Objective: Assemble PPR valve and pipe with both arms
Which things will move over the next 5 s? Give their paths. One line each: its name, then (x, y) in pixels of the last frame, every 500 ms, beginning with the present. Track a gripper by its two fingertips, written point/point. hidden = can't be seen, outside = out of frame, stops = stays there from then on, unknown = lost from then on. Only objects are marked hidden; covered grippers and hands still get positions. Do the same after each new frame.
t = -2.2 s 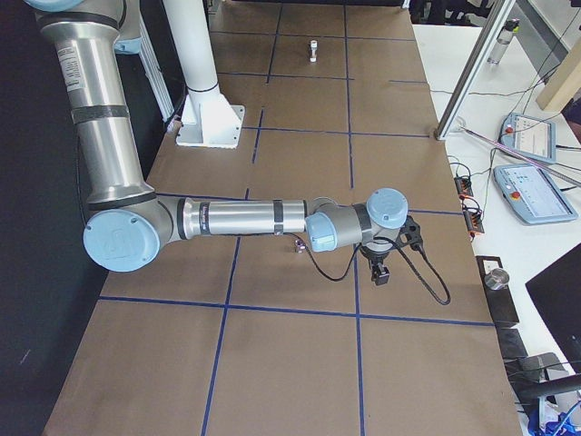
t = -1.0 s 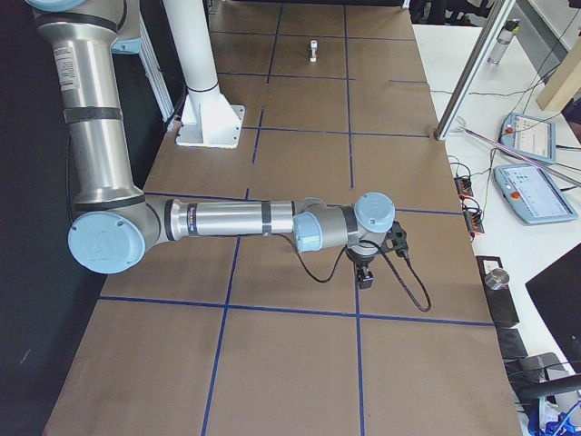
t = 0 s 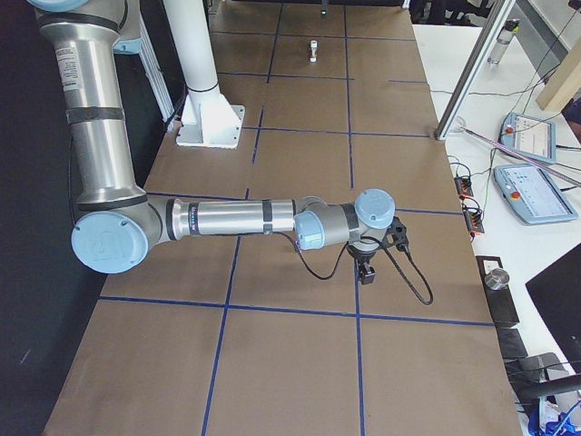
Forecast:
white PPR valve: (313, 51) (313, 51) (313, 51) (313, 51) (317, 53) (321, 55) (321, 71) (318, 95) (315, 118) (313, 122) (313, 123)
robot's left gripper: (323, 15)/(321, 22) (316, 32)/(315, 39) (313, 39)/(312, 47) (313, 41)/(312, 49) (312, 45)/(312, 49) (316, 47)/(315, 50) (321, 65)/(321, 69) (316, 94)/(316, 97) (315, 112)/(314, 116) (313, 116)/(312, 120) (313, 116)/(312, 120)

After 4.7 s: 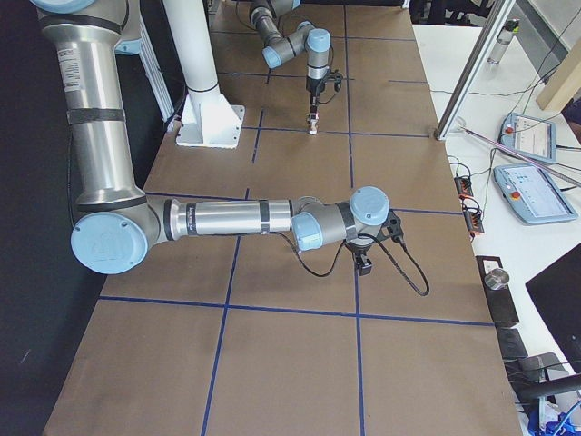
small chrome pipe fitting: hidden hidden hidden hidden (299, 246) (299, 246) (299, 246) (300, 247) (302, 242) (306, 223) (310, 185)
robot's left gripper: (312, 116)/(312, 121) (313, 116)/(313, 120) (313, 115)/(313, 120) (313, 111)/(312, 120) (312, 94)/(310, 102) (315, 82)/(314, 89) (315, 78)/(314, 85) (314, 78)/(314, 85) (314, 79)/(314, 86) (315, 77)/(314, 83) (312, 70)/(311, 77)
robot's right gripper: (347, 241)/(358, 268) (347, 241)/(357, 268) (346, 240)/(356, 268) (347, 237)/(355, 265) (333, 219)/(335, 244) (309, 228)/(310, 252) (301, 233)/(302, 256) (300, 236)/(301, 256) (300, 243)/(300, 251) (306, 221)/(306, 228) (327, 159)/(326, 166)

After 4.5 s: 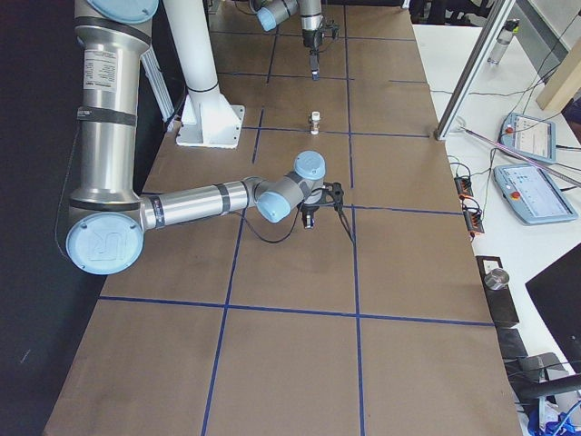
small chrome pipe fitting: (307, 222) (310, 182) (314, 143) (318, 104) (317, 105) (316, 107) stops
robot's right gripper: (307, 217)/(308, 224) (328, 155)/(326, 162) (328, 111)/(325, 117) (323, 102)/(320, 108) (320, 105)/(318, 111) (320, 106)/(317, 111) (319, 107)/(316, 112) (318, 108)/(315, 113) stops

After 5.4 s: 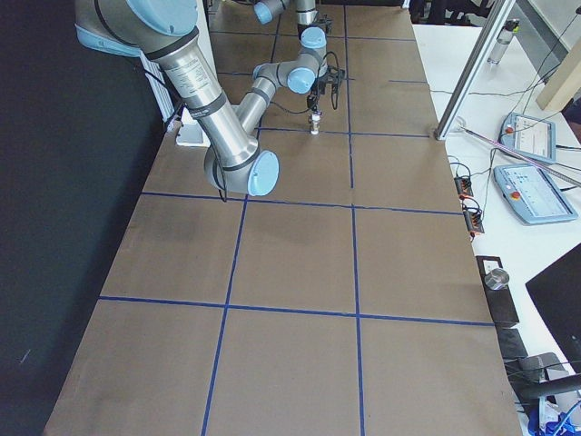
robot's left gripper: (309, 67)/(309, 74) (313, 62)/(313, 69) (321, 39)/(318, 47) (326, 13)/(321, 20) outside/(318, 4) outside/(313, 2) outside/(310, 0) outside/(310, 1) outside/(313, 1) stops
robot's right gripper: (321, 96)/(314, 112) (326, 106)/(318, 125) (335, 144)/(330, 164) (338, 186)/(337, 210) (321, 243)/(325, 272) (313, 266)/(319, 297) stops

